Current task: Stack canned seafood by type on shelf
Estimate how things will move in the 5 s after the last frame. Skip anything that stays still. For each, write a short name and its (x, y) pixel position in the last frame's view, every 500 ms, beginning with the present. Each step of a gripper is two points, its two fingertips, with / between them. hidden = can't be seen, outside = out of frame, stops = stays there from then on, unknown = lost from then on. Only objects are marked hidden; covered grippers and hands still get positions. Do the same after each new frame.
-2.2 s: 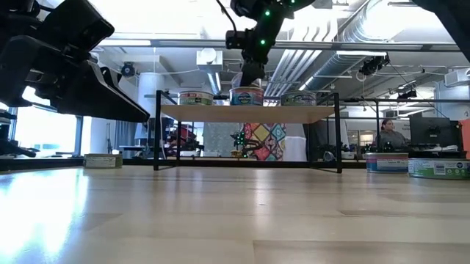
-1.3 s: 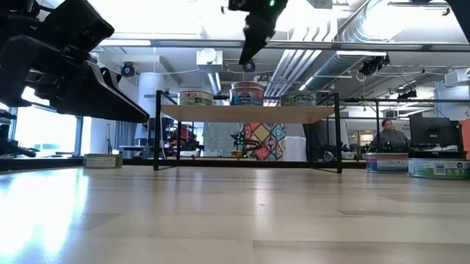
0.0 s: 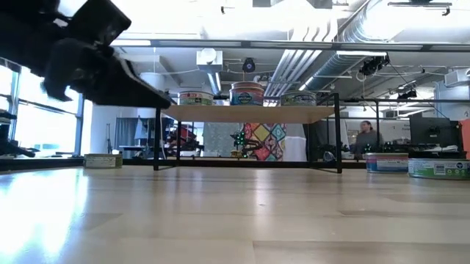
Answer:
green Bumble Bee tuna can: hidden hidden hidden (238, 175) (228, 174) (218, 173) (207, 171) (199, 167) (200, 160) (205, 166) (210, 172)
robot's left gripper: (169, 105)/(168, 106) (184, 91)/(183, 90) (183, 84)/(182, 82) (190, 59)/(187, 56) (176, 90)/(166, 92) (195, 165)/(174, 183) (187, 167)/(187, 168) (177, 135)/(177, 135) (187, 131)/(187, 131) (205, 106)/(205, 106) (212, 96)/(212, 96)
robot's right gripper: outside outside outside (350, 102)/(350, 103) (257, 124)/(254, 126) (237, 119)/(238, 122) (229, 93)/(231, 101) (230, 90)/(231, 100) (232, 123)/(222, 108) (220, 141)/(211, 115) (217, 144)/(215, 127)

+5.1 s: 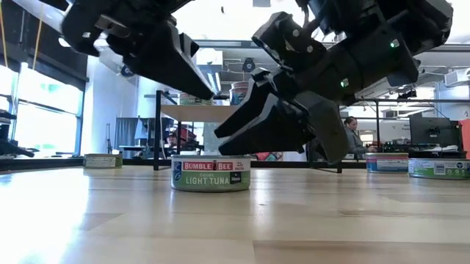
green Bumble Bee tuna can: (211, 173) (211, 173) (221, 173) (216, 159) (212, 152) (209, 147) (202, 146) (206, 137) (207, 89) (203, 41) (203, 66)
robot's left gripper: (208, 97)/(208, 97) (207, 140)/(199, 143) (207, 168)/(204, 171) (208, 130)/(208, 130) (216, 126)/(216, 126) (222, 104)/(221, 105) (223, 105)/(208, 115) (211, 131)/(201, 137) (198, 85)/(195, 90) (209, 25)/(208, 32) (203, 58)/(203, 64)
robot's right gripper: (221, 150)/(217, 135) (261, 82)/(259, 80) (262, 116)/(257, 112) (241, 115)/(238, 103) (239, 172)/(226, 138) (224, 156)/(224, 147) (215, 150)/(217, 146) (215, 149)/(217, 146) (266, 122)/(268, 117) (279, 123)/(281, 119) (278, 122)/(280, 118)

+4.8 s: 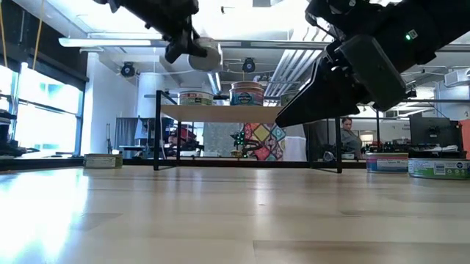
green Bumble Bee tuna can: (205, 55) (200, 79) (198, 90) (198, 94) stops
robot's left gripper: (205, 48)/(205, 54) (200, 70)/(200, 77) (200, 73)/(201, 83) (201, 75)/(202, 86) (201, 79)/(202, 89) (202, 69)/(205, 77) (197, 74)/(198, 83) (178, 73)/(182, 79) (131, 98)/(135, 102) (96, 138)/(105, 142) (108, 150)/(116, 153)
robot's right gripper: (278, 122)/(280, 118) (275, 123)/(277, 118) (274, 122)/(277, 118) (274, 122)/(277, 118) (274, 122)/(277, 118) (274, 122)/(277, 118) (274, 122)/(277, 118) (274, 124)/(278, 120) (304, 133)/(301, 124) (309, 107)/(308, 102) (300, 109)/(300, 104)

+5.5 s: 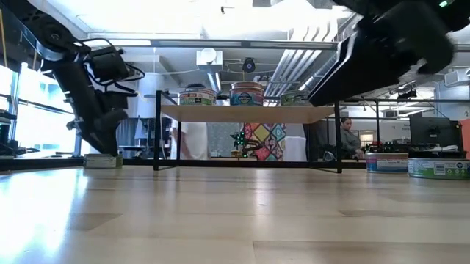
olive green tuna can: (103, 161) (108, 163) (114, 166) (122, 166) (138, 167) (161, 168) (193, 170) (209, 171) (235, 169) (246, 162) (258, 156)
robot's left gripper: (103, 158)/(110, 159) (98, 165)/(105, 158) (96, 159)/(100, 149) (189, 128)/(185, 117) (101, 123)/(75, 132) (127, 157)/(118, 160) (172, 111)/(163, 114) (197, 172)/(185, 183) (212, 157)/(212, 157) (232, 131)/(232, 131) (239, 121)/(239, 121)
robot's right gripper: (312, 102)/(310, 99) (320, 93)/(316, 92) (342, 85)/(333, 84) (335, 87)/(327, 85) (325, 83)/(319, 83) (319, 82)/(315, 82) (318, 82)/(314, 82) (313, 83)/(310, 83) (287, 51)/(277, 55) (265, 165)/(246, 135) (251, 160)/(247, 143)

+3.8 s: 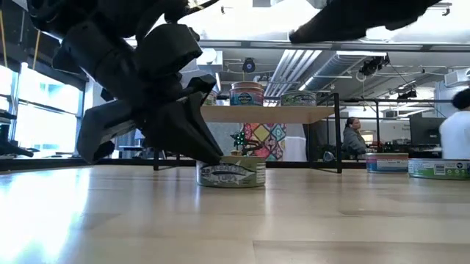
olive green tuna can: (231, 172) (242, 165) (253, 158) (264, 152) (295, 65) (299, 70) (299, 84) stops
green Bumble Bee tuna can: (441, 169) (441, 169) (441, 169) (441, 169) (441, 169) (441, 169) (441, 169) (441, 169) (441, 169) (441, 169) (319, 172)
robot's left gripper: (205, 177)/(204, 178) (227, 136)/(227, 136) (238, 123)/(238, 123) (214, 120)/(209, 124) (170, 107)/(165, 111) (170, 112)/(166, 116) (170, 112)/(166, 115) (170, 112)/(167, 115) (178, 101)/(174, 106) (196, 97)/(193, 101) (203, 75)/(198, 76)
robot's right gripper: (300, 36)/(291, 42) (276, 128)/(255, 114) (252, 165)/(244, 136) (265, 147)/(264, 136) (295, 42)/(296, 35) (295, 76)/(296, 71) (293, 81)/(294, 73) (323, 61)/(319, 65) (426, 131)/(429, 129) (443, 162)/(444, 162) (317, 77)/(317, 77)

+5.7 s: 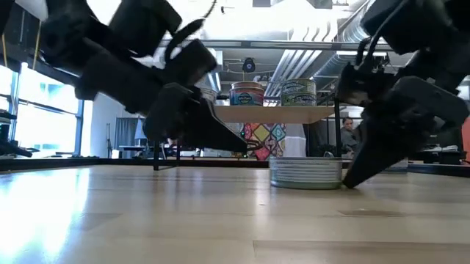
green Bumble Bee tuna can: (305, 173) (226, 170) (213, 169) (211, 170) (219, 172) (226, 174) (228, 175) (227, 173) (243, 173) (240, 173) (230, 174)
robot's left gripper: (243, 147)/(243, 149) (240, 110)/(238, 110) (192, 172)/(193, 173) (186, 126)/(186, 126) (185, 166)/(185, 166) (174, 143)/(174, 143) (206, 118)/(202, 120) (243, 169)/(230, 188) (231, 181)/(230, 182) (230, 180)/(230, 180) (220, 131)/(220, 131)
robot's right gripper: (345, 187)/(345, 187) (260, 162)/(260, 162) (254, 184)/(254, 184) (286, 161)/(286, 161) (250, 169)/(250, 169) (241, 176)/(241, 176) (280, 156)/(280, 156) (296, 168)/(296, 168) (288, 169)/(288, 169) stops

